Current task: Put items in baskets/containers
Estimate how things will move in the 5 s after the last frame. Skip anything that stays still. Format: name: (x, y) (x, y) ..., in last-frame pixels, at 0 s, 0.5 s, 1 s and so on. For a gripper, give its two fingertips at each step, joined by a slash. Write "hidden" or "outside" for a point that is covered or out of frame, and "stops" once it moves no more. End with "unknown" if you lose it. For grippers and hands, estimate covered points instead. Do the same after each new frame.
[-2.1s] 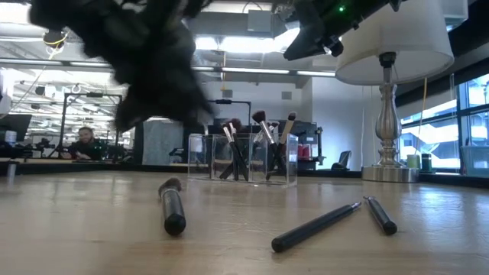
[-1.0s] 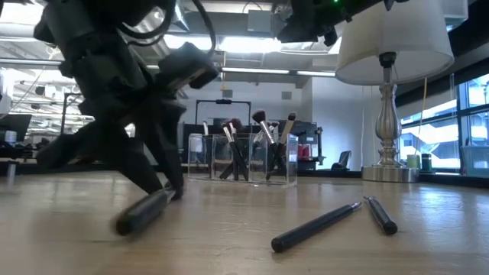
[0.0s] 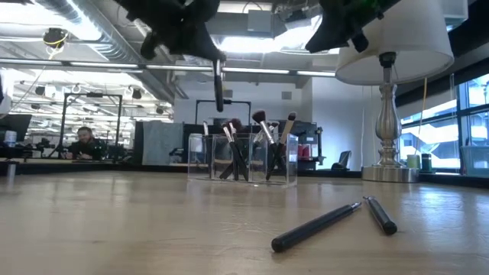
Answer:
thick black powder brush: (219, 82) (212, 111) (207, 133) (205, 145) stops
thin black makeup brush: (380, 215) (380, 215) (380, 215) (380, 215) (380, 215) (380, 215) (380, 214) (362, 208) (319, 182) (281, 132) (243, 82)
robot's left gripper: (218, 59)/(218, 58) (214, 85)/(215, 85) (211, 90)/(215, 90) (228, 96)/(235, 95) (319, 102)/(331, 100) (391, 133)/(409, 129) (373, 174)/(392, 172) (364, 200)/(382, 199) (343, 206)/(344, 206) (345, 93)/(345, 93) (257, 52)/(258, 52)
robot's right gripper: (307, 48)/(310, 50) (297, 48)/(300, 50) (303, 57)/(307, 59) (322, 63)/(325, 64) (352, 63)/(354, 66) (412, 48)/(411, 54) (422, 22)/(419, 30) (418, 19)/(415, 27) (417, 18)/(415, 26) (411, 14)/(409, 23) (411, 14)/(409, 22)

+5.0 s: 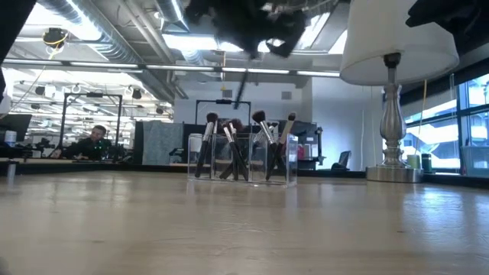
thin black makeup brush: (243, 82) (212, 114) (125, 170) (64, 173) (45, 174) (35, 174) (26, 173) (25, 173) (25, 173) (25, 173) (30, 172)
robot's left gripper: (257, 52)/(258, 52) (218, 84)/(218, 84) (204, 93)/(210, 96) (151, 100)/(157, 104) (88, 117)/(90, 122) (62, 143)/(65, 147) (50, 162)/(55, 166) (46, 163)/(56, 171) (33, 170)/(44, 176) (35, 176)/(43, 179) (48, 174)/(49, 175)
robot's right gripper: (411, 14)/(409, 22) (410, 12)/(407, 20) (406, 11)/(404, 19) (407, 11)/(404, 19) outside/(398, 2) (406, 0)/(403, 9) (403, 3)/(400, 11) (394, 12)/(393, 19) (389, 15)/(388, 22) (407, 19)/(404, 27) (410, 20)/(406, 27)

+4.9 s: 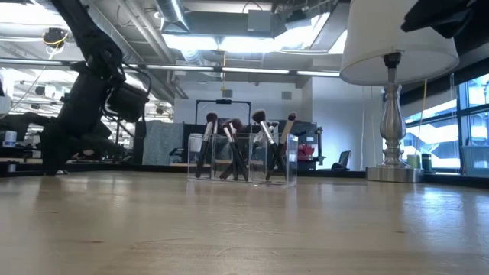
thin black makeup brush: (27, 173) (42, 164) (163, 140) (183, 143) (203, 146) (211, 147) stops
robot's left gripper: (48, 176)/(50, 176) (68, 161)/(70, 161) (170, 128)/(172, 127) (207, 84)/(209, 82) (211, 114)/(215, 113) (204, 107)/(210, 104) (84, 102)/(69, 93) outside outside outside outside
robot's right gripper: (408, 20)/(404, 27) (411, 19)/(407, 27) (408, 7)/(405, 17) (407, 4)/(403, 13) (407, 3)/(403, 13) (415, 6)/(410, 16) (415, 8)/(410, 17) (399, 29)/(396, 36) (395, 43)/(392, 50) stops

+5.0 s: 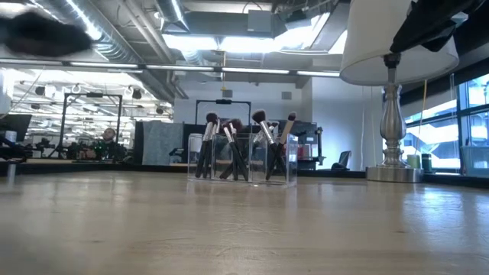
thin black makeup brush: hidden (162, 94) (215, 82) (208, 84) (202, 117) (203, 147) stops
robot's left gripper: outside (108, 73)/(108, 73) (187, 61)/(187, 61) (195, 56)/(194, 56) (195, 84)/(194, 84) (202, 96)/(197, 97) (208, 82)/(207, 86) (230, 62)/(230, 62) (204, 1)/(204, 1) (183, 6)/(183, 6) (152, 20)/(152, 20)
robot's right gripper: (396, 42)/(393, 49) (396, 42)/(393, 49) (397, 44)/(394, 51) (399, 46)/(395, 52) (399, 46)/(395, 52) (399, 46)/(395, 52) (395, 43)/(391, 49) (359, 67)/(361, 64) outside outside outside

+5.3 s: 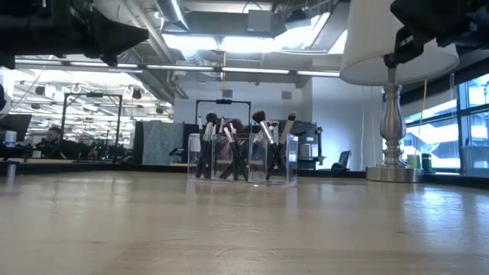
robot's left gripper: (149, 33)/(149, 33) (147, 45)/(147, 45) (143, 36)/(143, 36) (135, 37)/(135, 37) (132, 61)/(132, 61) (132, 68)/(132, 68) (129, 48)/(129, 48) (128, 64)/(128, 64) (128, 70)/(128, 70) stops
robot's right gripper: (391, 7)/(390, 8) (377, 36)/(376, 37) (396, 24)/(393, 26) (399, 55)/(396, 57) (400, 61)/(396, 63) (395, 62)/(393, 63) (386, 67)/(384, 69) (415, 26)/(411, 29) (386, 71)/(384, 73) stops

